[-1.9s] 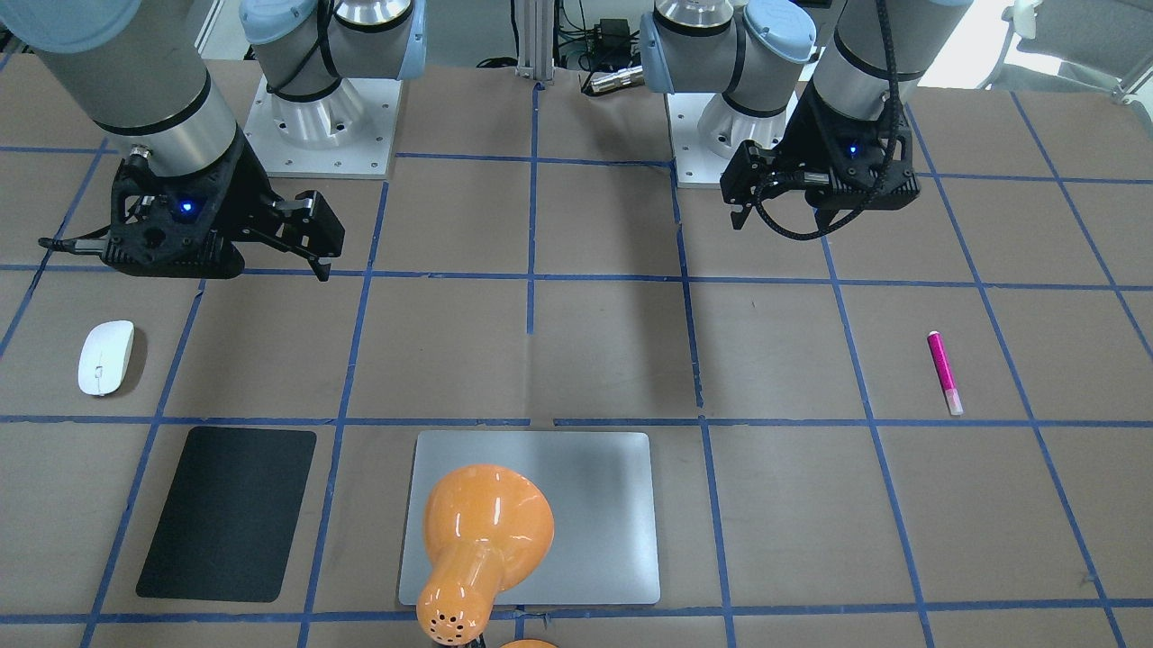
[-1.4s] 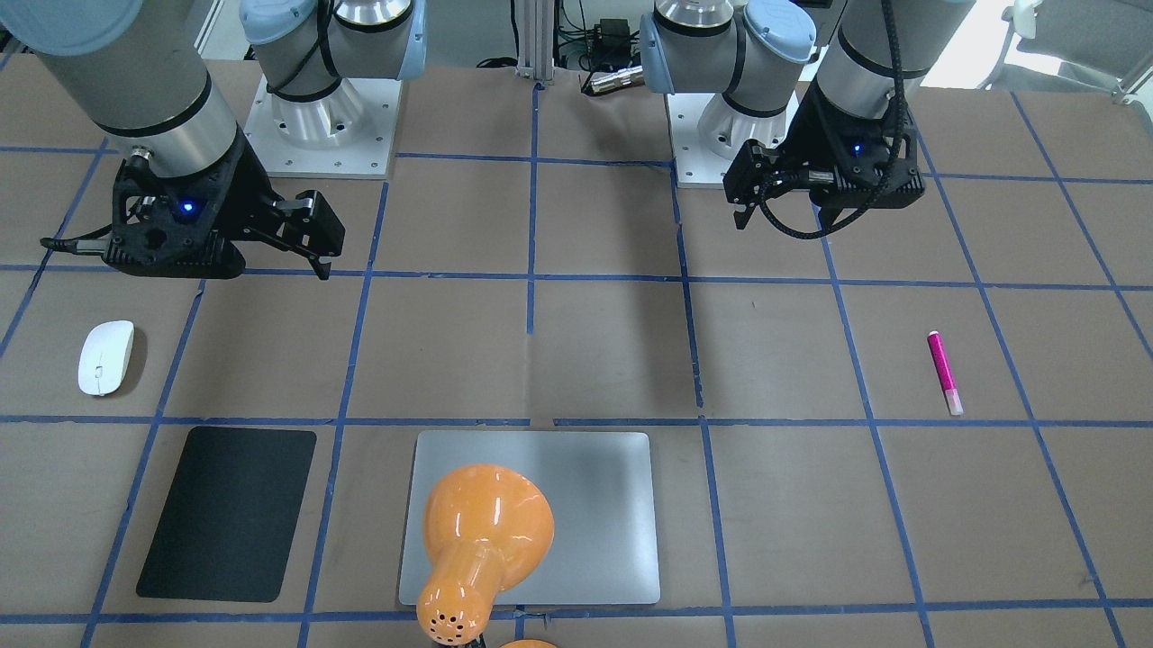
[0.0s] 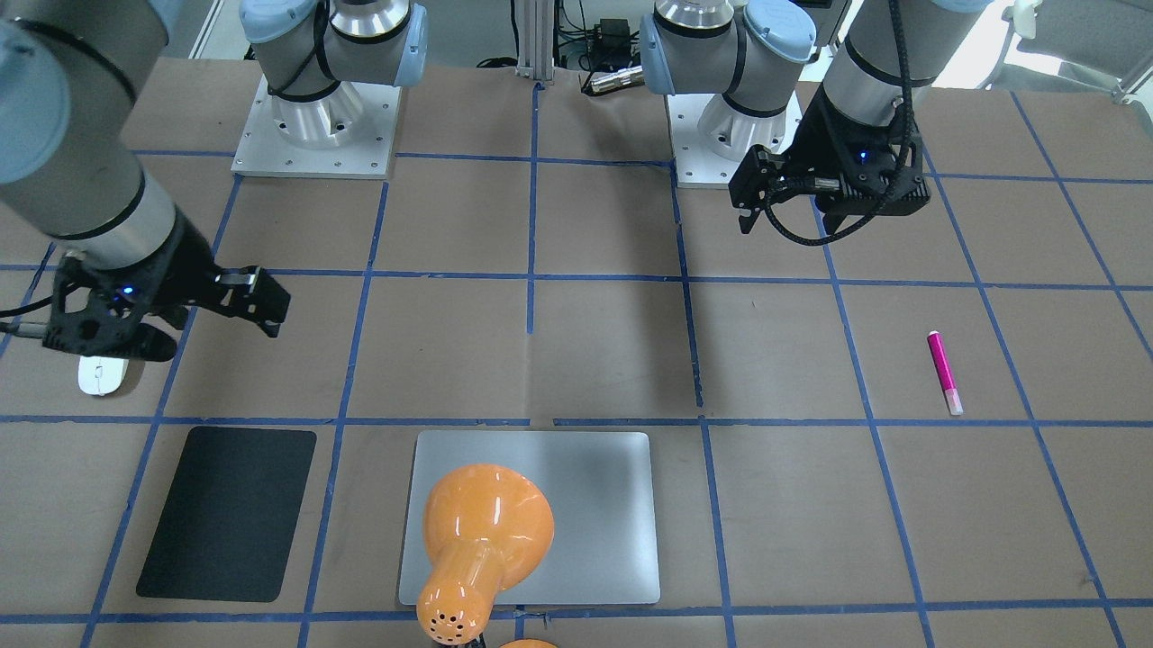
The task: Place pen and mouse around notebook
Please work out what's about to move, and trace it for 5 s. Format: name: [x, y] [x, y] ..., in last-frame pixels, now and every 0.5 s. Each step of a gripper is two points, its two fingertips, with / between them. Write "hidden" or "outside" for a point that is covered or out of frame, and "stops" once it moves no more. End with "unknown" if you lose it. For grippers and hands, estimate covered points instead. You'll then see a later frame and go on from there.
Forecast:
white computer mouse: [106, 356] [106, 356] [106, 356] [106, 356] [106, 356] [97, 366] [83, 383] [69, 399] [110, 439] [187, 494] [220, 507]
pink pen: [944, 373] [944, 373] [944, 373] [944, 373] [944, 373] [944, 373] [945, 373] [946, 373] [948, 377] [950, 383] [878, 396]
robot's left gripper: [822, 230]/[746, 229] [890, 258]/[822, 265] [979, 311]/[921, 316] [982, 348]/[926, 348] [986, 372]/[933, 372] [970, 377]/[927, 377] [957, 378]/[929, 378] [954, 376]/[932, 376] [948, 375]/[939, 375] [955, 380]/[945, 380] [927, 401]/[916, 403]
robot's right gripper: [279, 326]/[194, 319] [173, 347]/[86, 349] [141, 357]/[63, 357] [135, 360]/[64, 360] [138, 359]/[71, 359] [135, 352]/[69, 352] [130, 353]/[83, 353] [102, 370]/[54, 369] [157, 470]/[104, 471] [232, 511]/[184, 508] [254, 494]/[209, 491]

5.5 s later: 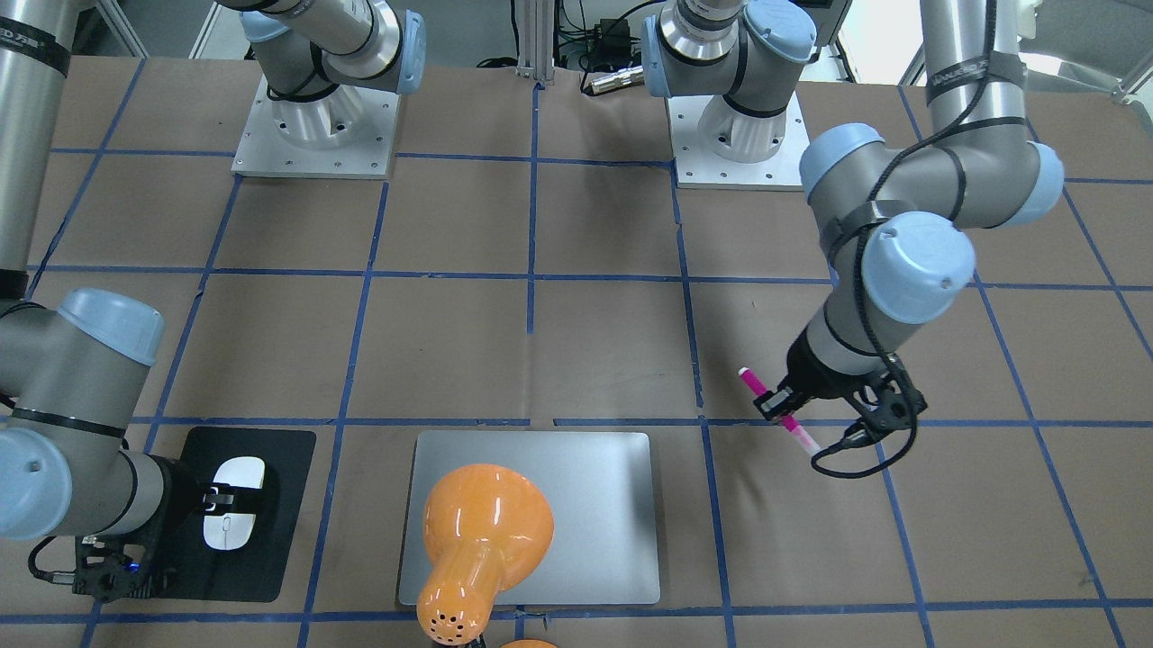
pink pen: [778, 410] [674, 385] [597, 369] [568, 370] [543, 371] [535, 374] stops
robot's left gripper: [785, 410]/[775, 416] [663, 390]/[655, 399] [599, 361]/[594, 370] [572, 367]/[569, 377] [548, 369]/[545, 379] [534, 370]/[532, 380] [534, 367]/[530, 384] [564, 362]/[537, 404] [651, 370]/[599, 407] [765, 352]/[691, 369] [798, 307]/[718, 318]
robot's right gripper: [257, 499]/[186, 495] [229, 474]/[148, 471] [266, 334]/[167, 338] [297, 253]/[199, 260] [316, 299]/[219, 310] [307, 293]/[208, 302] [311, 290]/[214, 299] [306, 294]/[210, 302] [309, 295]/[213, 298] [312, 295]/[218, 293] [314, 294]/[220, 292]

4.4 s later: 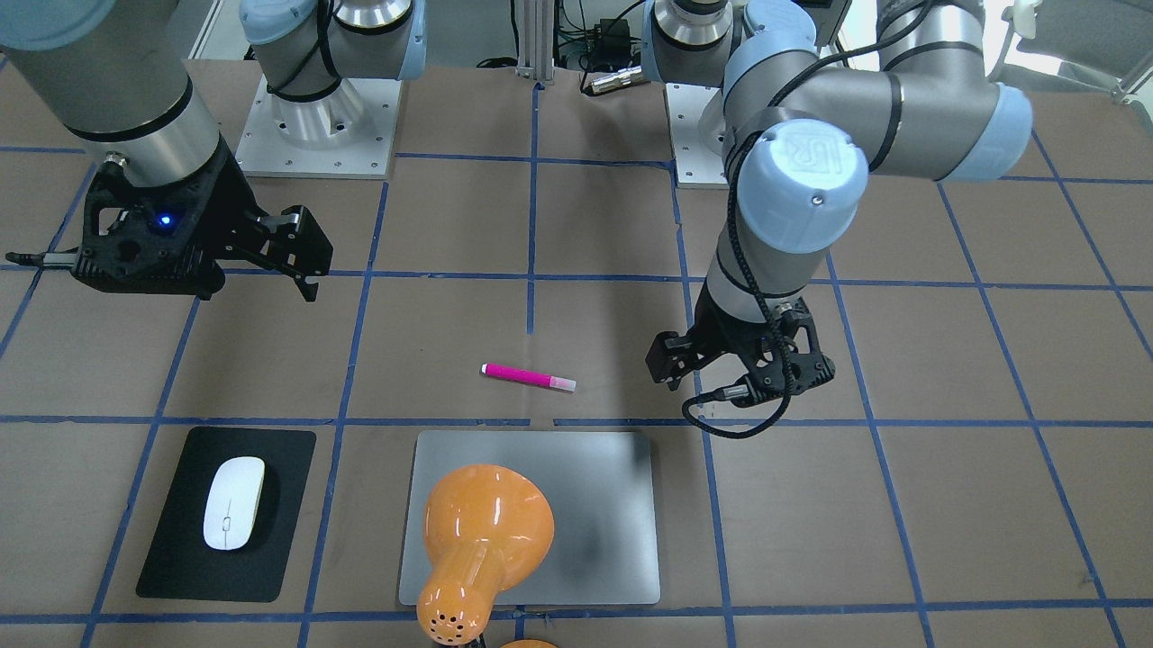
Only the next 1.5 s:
robot's left gripper: [744, 360]/[673, 382] [793, 313]/[713, 326] [815, 302]/[732, 301] [848, 297]/[767, 290]

